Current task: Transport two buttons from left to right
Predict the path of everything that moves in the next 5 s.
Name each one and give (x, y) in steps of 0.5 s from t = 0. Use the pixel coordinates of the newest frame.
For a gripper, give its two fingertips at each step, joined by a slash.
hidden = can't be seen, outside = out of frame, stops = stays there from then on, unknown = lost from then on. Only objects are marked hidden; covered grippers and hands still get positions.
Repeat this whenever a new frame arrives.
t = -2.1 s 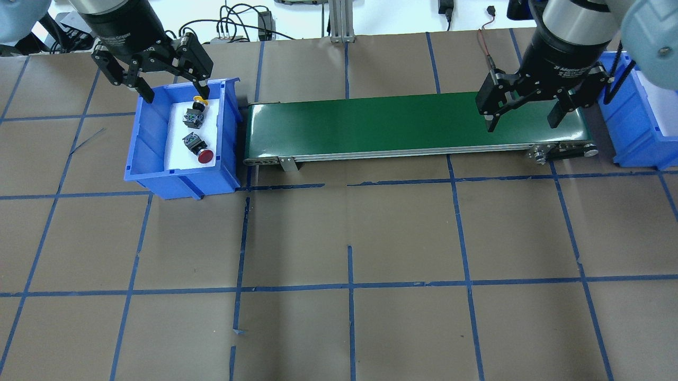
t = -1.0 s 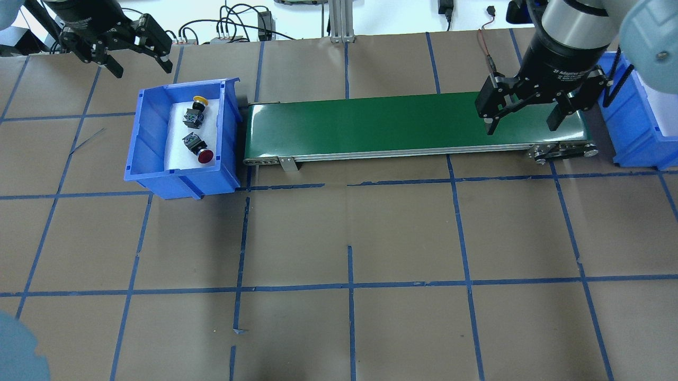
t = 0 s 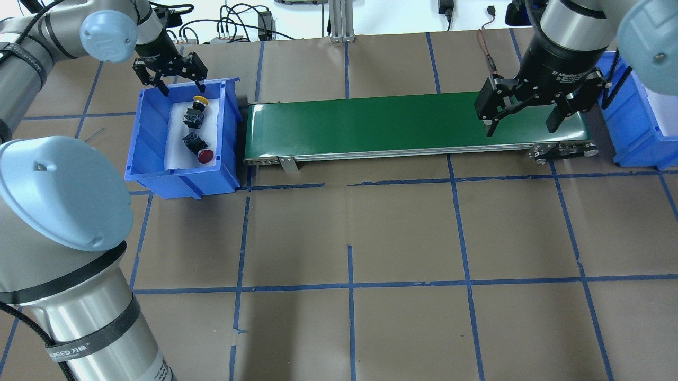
yellow-capped push button: (195, 112) (195, 112) (195, 112) (195, 112) (188, 105) (183, 79) (225, 79) (284, 101) (302, 117) (309, 118) (315, 119)
robot's left gripper: (168, 92)/(201, 89) (172, 102)/(204, 99) (178, 111)/(210, 108) (185, 116)/(208, 113) (183, 109)/(198, 108) (168, 78)/(186, 77) (236, 77)/(255, 76) (282, 103)/(298, 102) (291, 114)/(310, 113) (252, 91)/(289, 88) (190, 80)/(228, 76)

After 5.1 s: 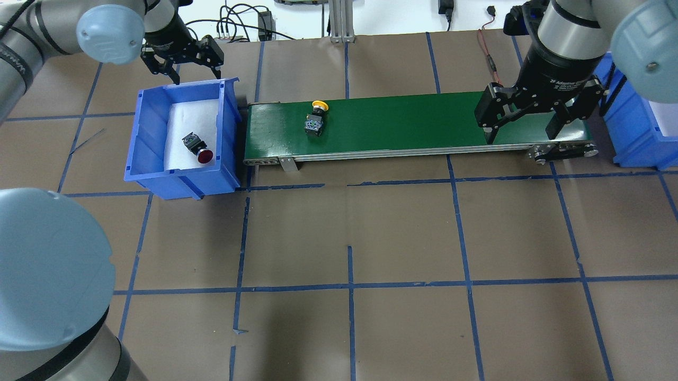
yellow-capped push button: (316, 119) (320, 118) (327, 117) (332, 117) (338, 117) (344, 116) (349, 116) (355, 116) (360, 115) (365, 115) (371, 115)
robot's left gripper: (182, 80)/(220, 75) (159, 81)/(198, 76) (144, 81)/(185, 77) (127, 101)/(168, 89) (140, 128)/(178, 110) (151, 145)/(187, 126) (166, 148)/(199, 130) (173, 150)/(206, 133) (179, 147)/(206, 133) (186, 142)/(200, 134) (175, 129)/(190, 121)
robot's right gripper: (489, 140)/(546, 136) (486, 137)/(543, 137) (487, 134)/(544, 134) (487, 135)/(545, 135) (484, 135)/(542, 136) (437, 127)/(489, 129) (397, 119)/(442, 126) (382, 107)/(422, 117) (355, 108)/(392, 116) (344, 117)/(380, 123) (362, 123)/(382, 125)

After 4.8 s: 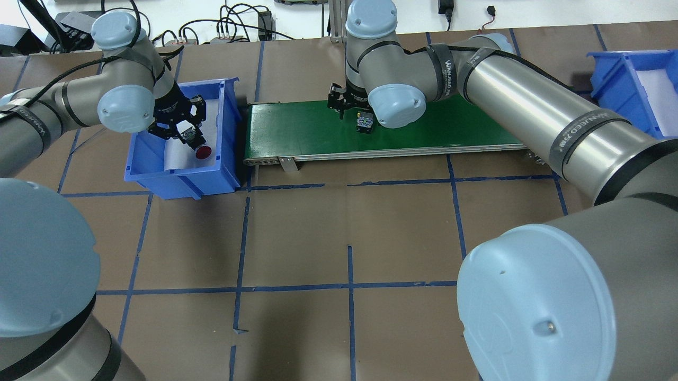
yellow-capped push button: (367, 115) (378, 114) (464, 103) (559, 90) (654, 78) (671, 84) (677, 93) (675, 101) (669, 110) (666, 116) (664, 119)
red-capped push button: (196, 144) (183, 128) (211, 122) (243, 117) (276, 113) (285, 116) (292, 120) (297, 121) (302, 121) (307, 121) (314, 120)
robot's left gripper: (180, 133)/(195, 126) (168, 120)/(185, 112) (179, 92)/(197, 83) (231, 92)/(248, 84) (264, 106)/(279, 99) (255, 111)/(287, 96) (232, 92)/(270, 78) (183, 70)/(229, 66) (147, 68)/(199, 68) (151, 73)/(204, 75) (153, 81)/(205, 83)
robot's right gripper: (350, 119)/(381, 124) (373, 122)/(389, 123) (435, 93)/(452, 92) (533, 76)/(551, 73) (656, 86)/(675, 81) outside outside outside (672, 120)/outside (666, 124)/outside (665, 125)/outside

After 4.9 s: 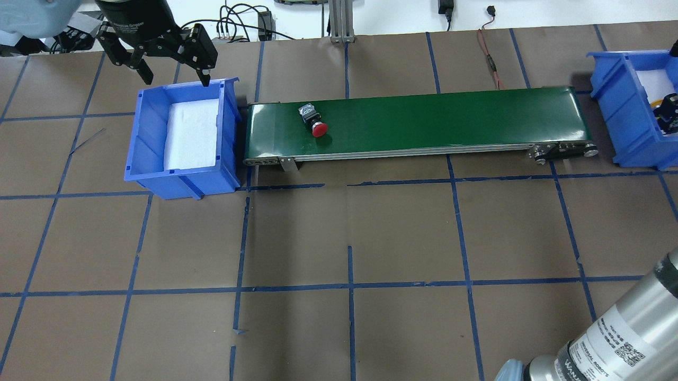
red-capped push button: (314, 120) (318, 120) (324, 120) (329, 120) (335, 119) (340, 119) (345, 119) (350, 119) (356, 118) (361, 117) (365, 117)
robot's left gripper: (153, 81)/(206, 82) (155, 82)/(206, 83) (154, 81)/(206, 82) (157, 81)/(208, 82) (155, 82)/(207, 83) (150, 100)/(203, 100) (141, 106)/(196, 106) (135, 96)/(190, 96) (135, 94)/(190, 94) (143, 97)/(196, 97) (143, 97)/(197, 97)
robot's right gripper: (665, 125)/outside (664, 126)/outside outside (667, 57)/outside (564, 50)/(582, 44) (469, 77)/(488, 68) (407, 101)/(427, 90) (376, 109)/(397, 96) (363, 107)/(383, 94) (357, 101)/(378, 89) (356, 109)/(376, 97)

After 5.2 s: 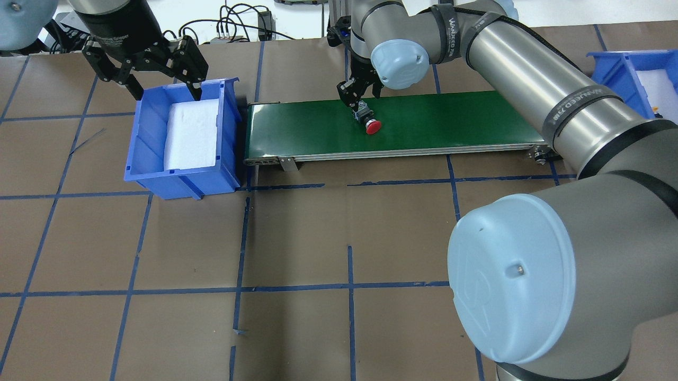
red-capped push button: (367, 117) (373, 117) (402, 105) (479, 78) (588, 72) (656, 77) (658, 80) (660, 84) (659, 87) (654, 88) (651, 89)
robot's right gripper: (356, 111)/(376, 99) (358, 114)/(375, 104) (379, 102)/(391, 94) (466, 68)/(480, 62) (576, 63)/(590, 56) (657, 66)/(672, 59) (670, 62)/outside (654, 71)/(668, 65) (644, 78)/(657, 72) (639, 80)/(652, 74) (636, 80)/(649, 75)

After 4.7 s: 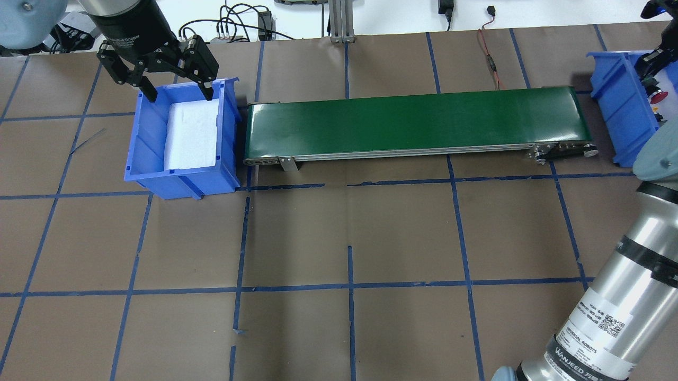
robot's left gripper: (158, 99)/(210, 97) (157, 96)/(208, 94) (161, 96)/(212, 95) (165, 94)/(215, 93) (166, 94)/(216, 93) (173, 90)/(224, 88) stops
robot's right gripper: (637, 80)/(650, 74) (636, 80)/(649, 75) (635, 81)/(649, 75) (635, 81)/(650, 75) (642, 73)/(659, 65) (630, 42)/(649, 32) (537, 12)/(561, 0) (461, 31)/(499, 22) (464, 84)/(518, 79) (475, 118)/(534, 114) (477, 138)/(537, 134)

